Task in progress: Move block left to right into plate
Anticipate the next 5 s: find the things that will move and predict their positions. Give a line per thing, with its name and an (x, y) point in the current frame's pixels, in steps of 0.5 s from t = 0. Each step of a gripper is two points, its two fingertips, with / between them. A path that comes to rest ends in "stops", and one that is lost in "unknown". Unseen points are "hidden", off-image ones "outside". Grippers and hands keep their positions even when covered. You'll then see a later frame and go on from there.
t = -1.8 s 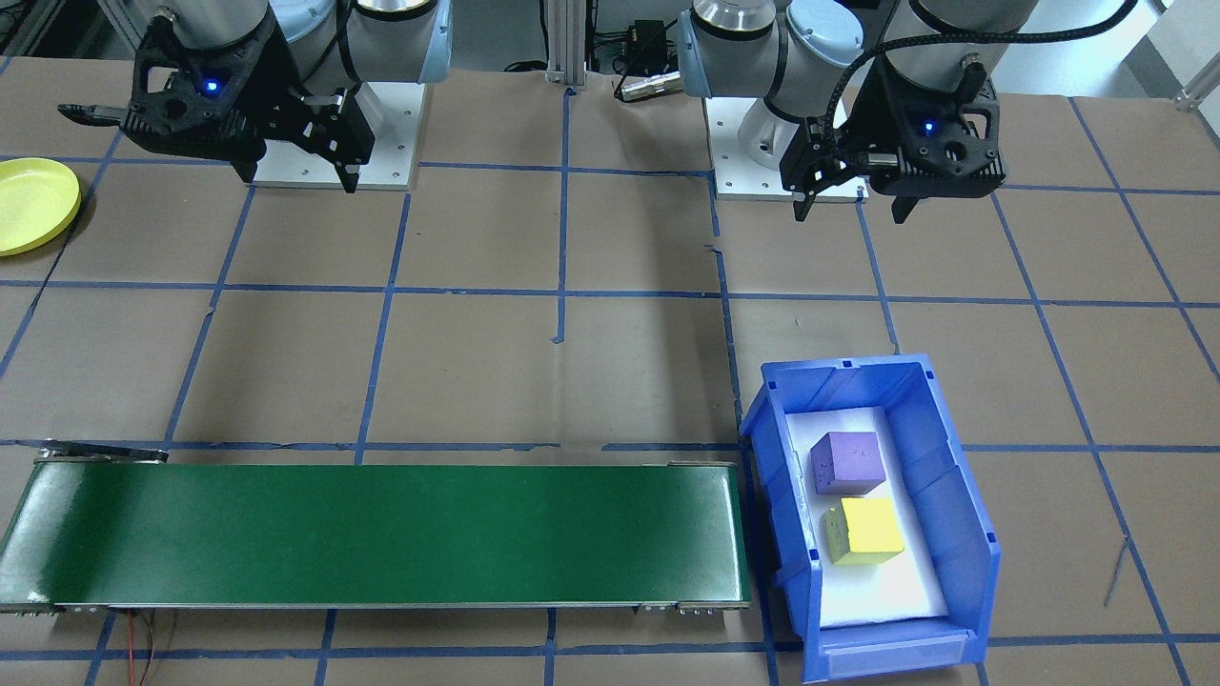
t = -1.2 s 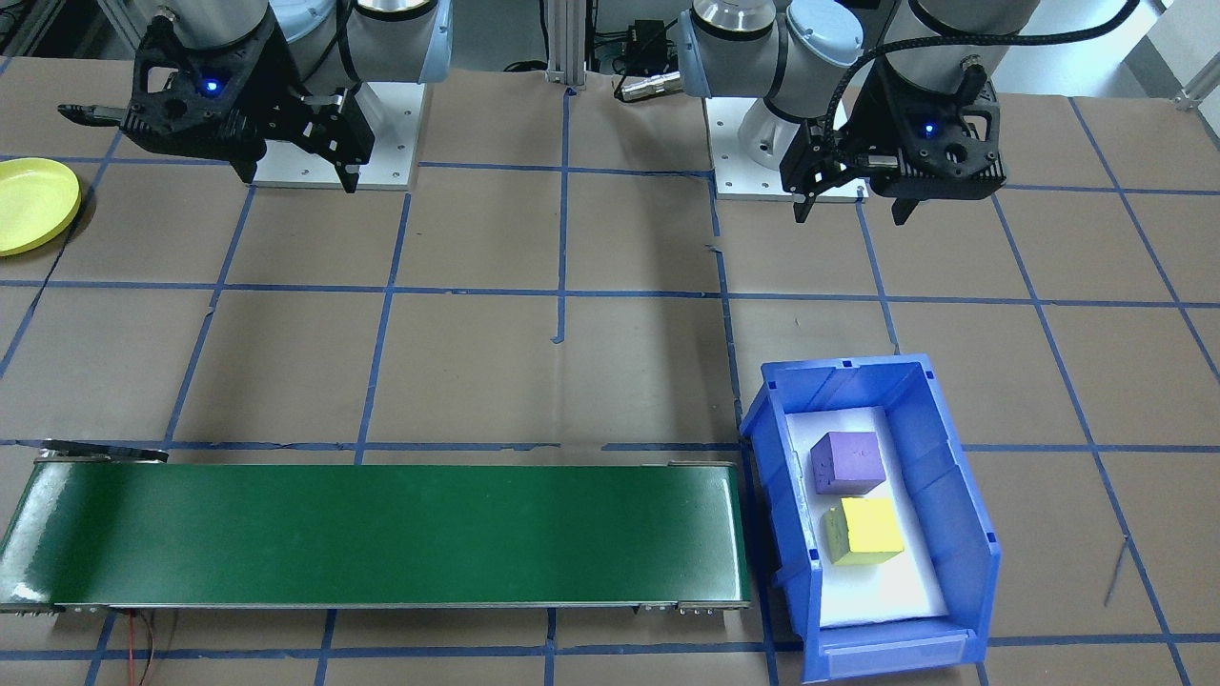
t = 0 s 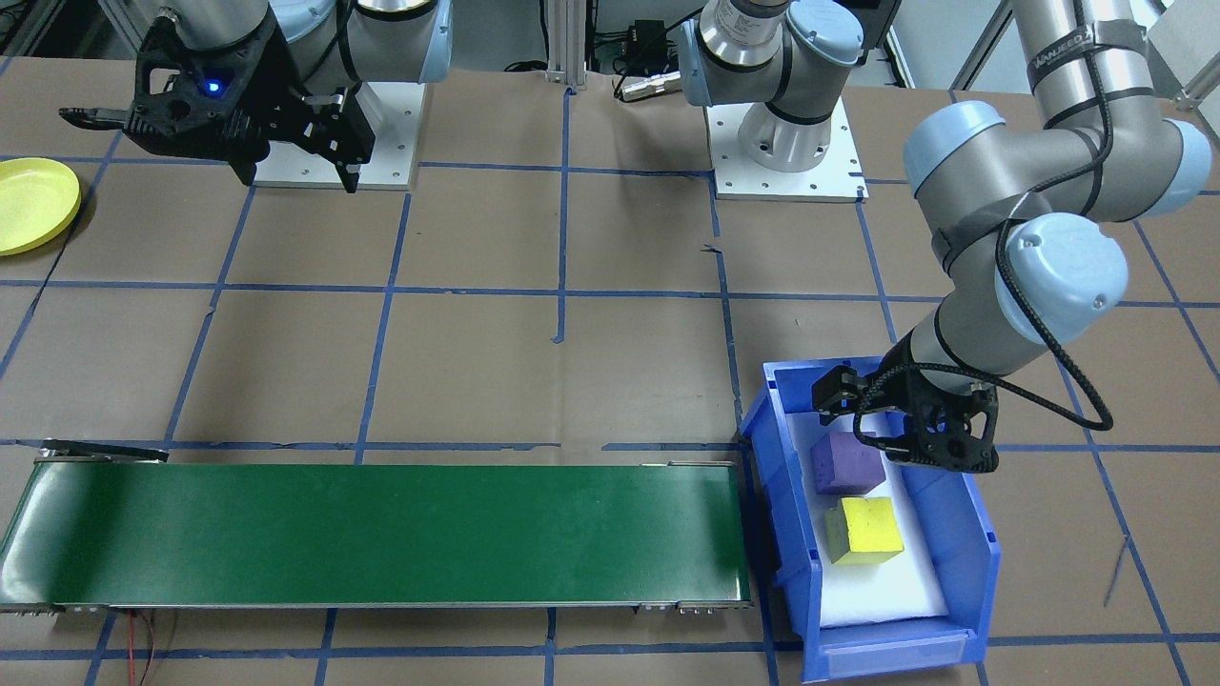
purple block: (848, 461) (848, 461) (848, 461) (858, 462) (863, 457) (848, 441) (768, 474) (694, 510) (671, 517) (649, 525) (619, 526)
right gripper: (825, 419)/(904, 434) (820, 447)/(897, 462) (817, 456)/(889, 467) (827, 459)/(893, 469) (833, 449)/(899, 459) (815, 424)/(887, 437) (734, 458)/(805, 472) (677, 493)/(746, 507) (698, 490)/(773, 507) (720, 488)/(801, 507) (814, 524)/(888, 535)

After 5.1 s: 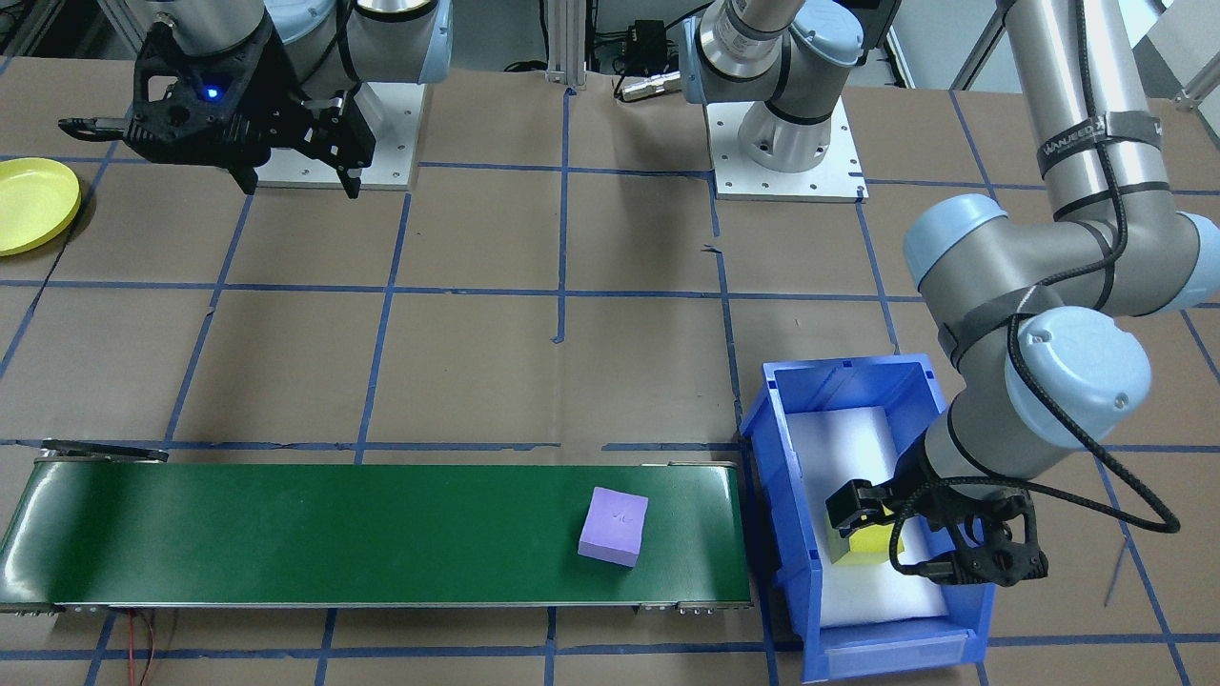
purple block: (612, 526) (581, 526) (551, 526) (522, 526) (496, 526) (470, 526) (432, 526) (403, 526) (379, 526) (366, 525) (357, 523)
yellow block: (864, 530) (864, 530) (864, 530) (853, 516) (834, 489) (812, 464) (716, 491) (677, 504) (671, 508) (642, 508) (604, 507)
left gripper: (353, 198)/(248, 192) (369, 285)/(277, 282) (386, 371)/(306, 371) (398, 429)/(339, 433) (405, 459)/(377, 468) (411, 488)/(413, 504) (396, 512)/(394, 531) (391, 518)/(388, 542) (391, 514)/(390, 543) stops
right gripper: (839, 534)/(911, 543) (836, 534)/(907, 542) (834, 534)/(904, 542) (824, 516)/(892, 525) (805, 483)/(874, 494) (785, 450)/(854, 464) (686, 482)/(752, 494) (646, 493)/(715, 506) (640, 492)/(716, 508) (696, 411)/(781, 422) (777, 296)/(874, 297)

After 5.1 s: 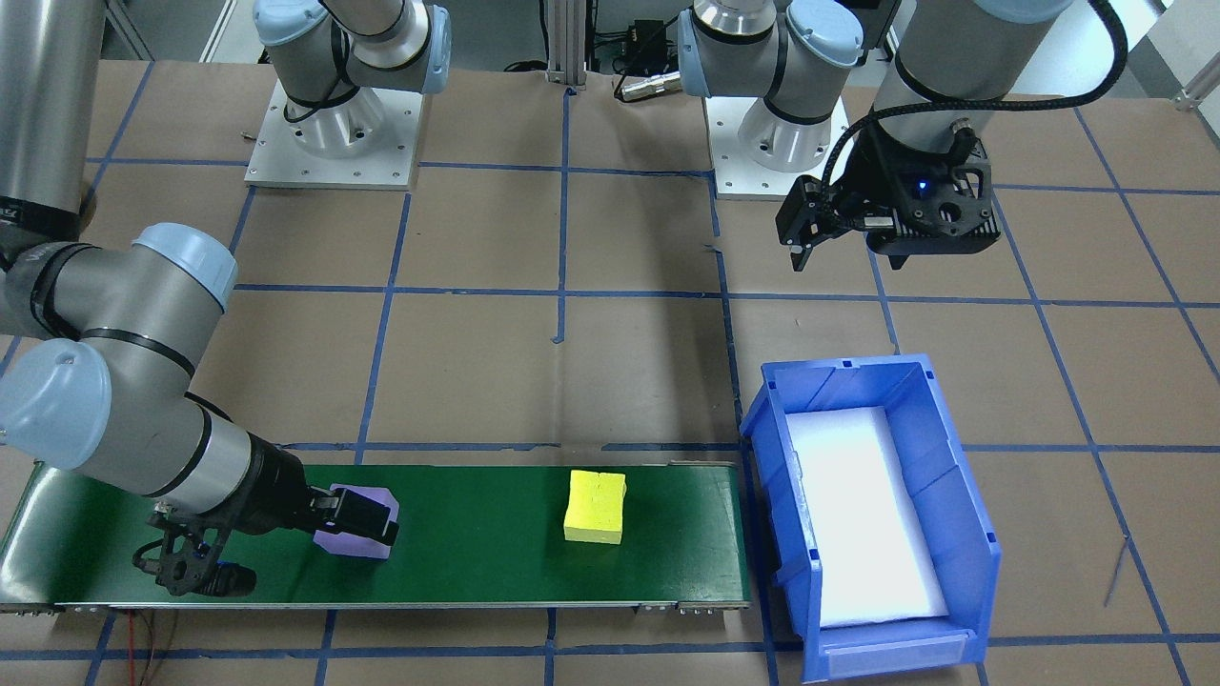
purple block: (355, 522) (341, 522) (155, 509) hidden hidden hidden hidden hidden hidden hidden hidden
yellow block: (595, 507) (564, 507) (533, 507) (505, 507) (478, 507) (451, 507) (419, 507) (385, 507) (352, 507) (322, 507) (295, 507)
left gripper: (391, 507)/(389, 537) (367, 502)/(365, 532) (197, 465)/(192, 498) outside outside outside outside outside (78, 418)/(65, 443) (192, 491)/(127, 494) (213, 498)/(183, 510)
right gripper: (797, 269)/(896, 267) (797, 238)/(898, 238) (799, 231)/(900, 232) stops

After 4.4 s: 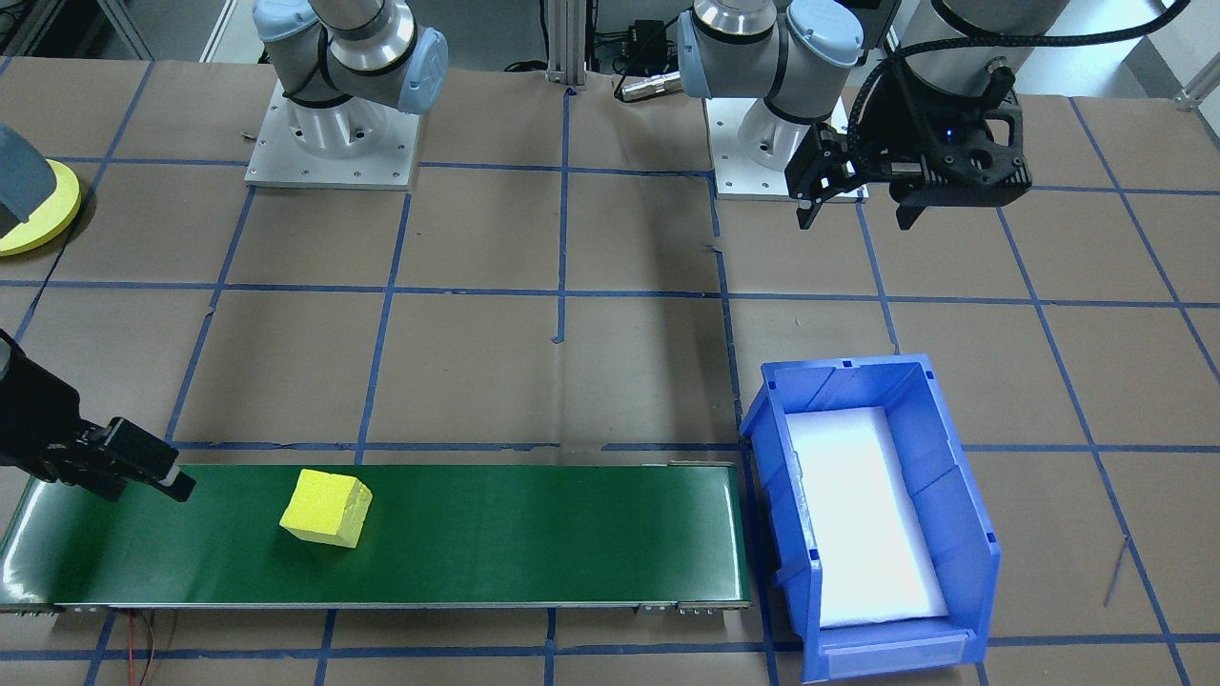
yellow block: (326, 507) (299, 507) (273, 507) (246, 504) (219, 501) (167, 486) (130, 475) hidden hidden hidden (11, 202)
left gripper: (189, 490)/(118, 492) (210, 497)/(175, 508) (232, 503)/(232, 524) (230, 500)/(237, 526) (221, 493)/(229, 525) (184, 466)/(187, 506) (152, 444)/(151, 490) outside outside outside outside

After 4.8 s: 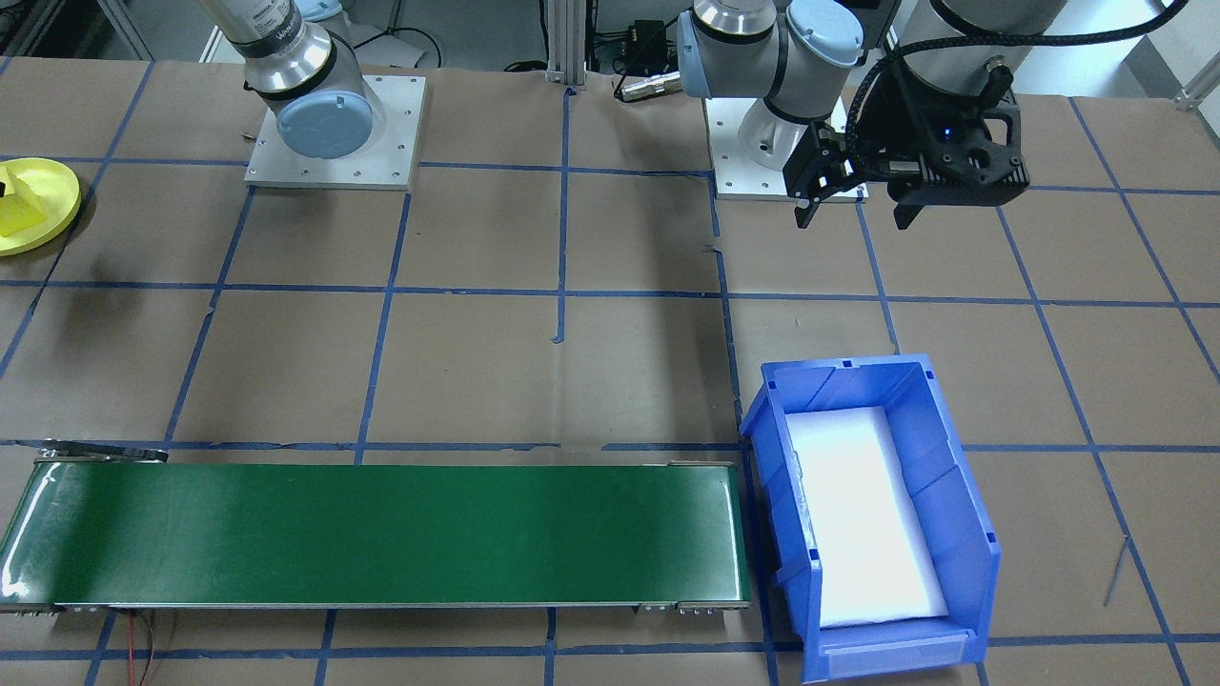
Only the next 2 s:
left gripper: outside outside outside (317, 252)/(209, 251) (351, 240)/(244, 238)

